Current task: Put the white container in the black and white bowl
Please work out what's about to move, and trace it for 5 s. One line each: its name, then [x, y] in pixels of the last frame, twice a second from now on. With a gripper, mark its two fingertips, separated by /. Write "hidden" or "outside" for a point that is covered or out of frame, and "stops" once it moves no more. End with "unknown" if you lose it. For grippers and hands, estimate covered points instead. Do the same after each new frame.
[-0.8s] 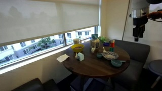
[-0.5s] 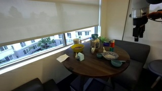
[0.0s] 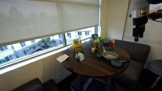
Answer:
small white carton container: [80, 57] [80, 57] [80, 57] [80, 57] [80, 57] [80, 57] [80, 57] [80, 57] [80, 57] [81, 57] [81, 52]
gripper: [141, 38]/[136, 41] [131, 38]/[125, 41] [114, 41]/[106, 44] [114, 41]/[106, 44] [104, 45]/[97, 48] [89, 49]/[81, 51] [87, 49]/[79, 51] [83, 52]/[76, 53] [83, 54]/[77, 57] [84, 55]/[79, 58] [83, 55]/[80, 57]

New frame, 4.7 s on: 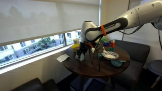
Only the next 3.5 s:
small white carton container: [81, 57] [81, 49] [80, 41] [89, 37] [104, 40] [107, 48] [110, 53] [111, 54]
gripper: [84, 56]/[79, 58] [83, 54]/[80, 56] [82, 41]/[78, 42] [90, 36]/[87, 37] [109, 40]/[105, 41] [112, 50]/[107, 50] [112, 53]/[107, 53] [113, 54]/[108, 54]

